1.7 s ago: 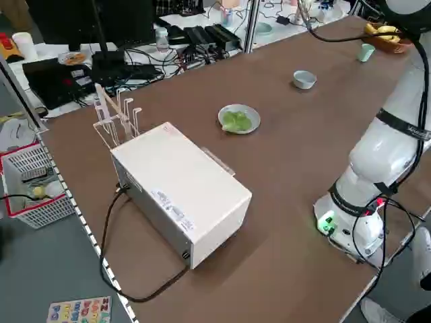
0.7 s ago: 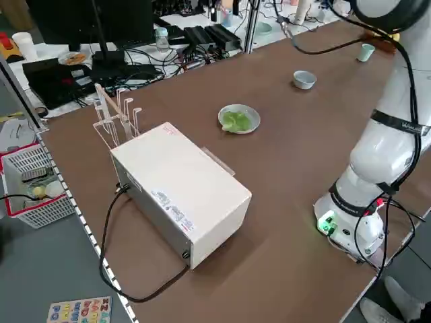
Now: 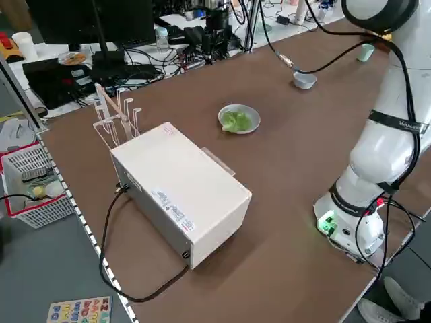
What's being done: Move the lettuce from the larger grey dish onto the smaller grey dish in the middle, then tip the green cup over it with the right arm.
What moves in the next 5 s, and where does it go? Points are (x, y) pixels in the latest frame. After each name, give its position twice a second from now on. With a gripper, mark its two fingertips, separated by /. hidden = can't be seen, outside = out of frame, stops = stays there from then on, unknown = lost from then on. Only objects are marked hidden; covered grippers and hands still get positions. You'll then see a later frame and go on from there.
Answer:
green lettuce leaf: (236, 122) (236, 122) (236, 122) (236, 122) (236, 122) (243, 108) (261, 73) (284, 57) (301, 59) (304, 67) (305, 74)
black robot gripper: (215, 59)/(224, 52) (220, 87)/(228, 78) (223, 106)/(230, 97) (227, 112)/(230, 105) (230, 119)/(230, 113) (239, 108)/(238, 103) (257, 71)/(257, 68) (280, 56)/(282, 53) (298, 58)/(300, 55) (301, 65)/(303, 62) (304, 71)/(306, 67)

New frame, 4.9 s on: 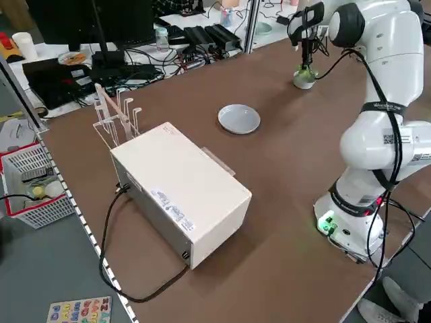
green cup: hidden hidden hidden (366, 52) (356, 47) (346, 41) (337, 37) (329, 39) (321, 40) (320, 49) (321, 54)
black robot gripper: (304, 71)/(306, 68) (303, 71)/(305, 66) (302, 71)/(304, 63) (286, 34)/(283, 24) (308, 37)/(305, 28) (331, 39)/(327, 31) (341, 42)/(337, 34) (332, 43)/(328, 35) (323, 45)/(319, 37) (323, 55)/(319, 46) (325, 59)/(321, 51)

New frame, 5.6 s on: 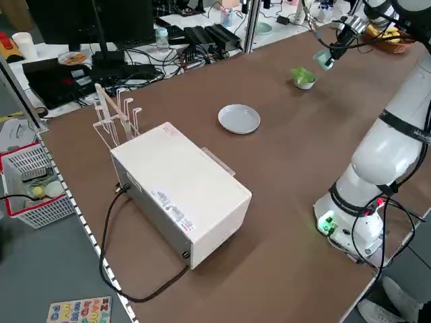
green cup: (323, 60) (323, 62) (322, 64) (321, 65) (323, 66) (323, 67) stops
black robot gripper: (327, 65)/(323, 57) (326, 66)/(323, 58) (324, 67)/(322, 60) (323, 69)/(321, 61) (324, 70)/(323, 62) (325, 71)/(323, 63) (325, 72)/(324, 64) stops

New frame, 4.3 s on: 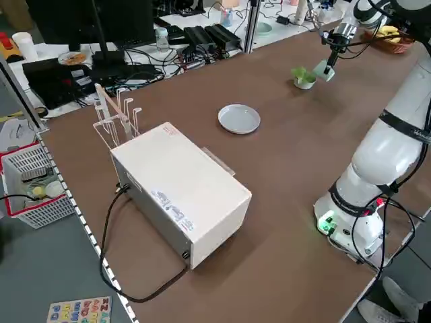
green cup: (324, 71) (325, 70) (325, 69) (326, 68) (325, 67) (324, 66) (337, 55) (350, 45) (360, 46) (368, 51) (376, 56)
black robot gripper: (326, 73)/(325, 66) (326, 72)/(326, 65) (325, 71)/(328, 65) (325, 70)/(329, 64) (324, 69)/(329, 64) (323, 68)/(329, 63) (338, 58)/(339, 52) (354, 48)/(349, 41) (364, 51)/(358, 42) (372, 56)/(366, 48) (380, 61)/(375, 53)

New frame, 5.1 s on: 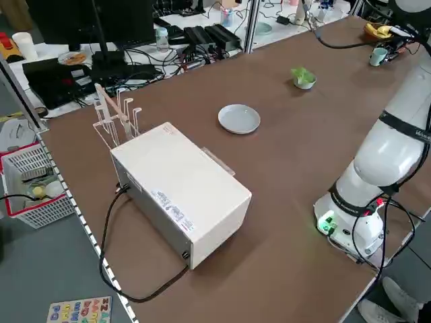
black robot gripper: (382, 62)/(376, 54) (381, 55)/(374, 46) (380, 49)/(371, 39) (378, 42)/(369, 31) (378, 34)/(369, 24) (377, 28)/(368, 20) outside outside outside outside outside

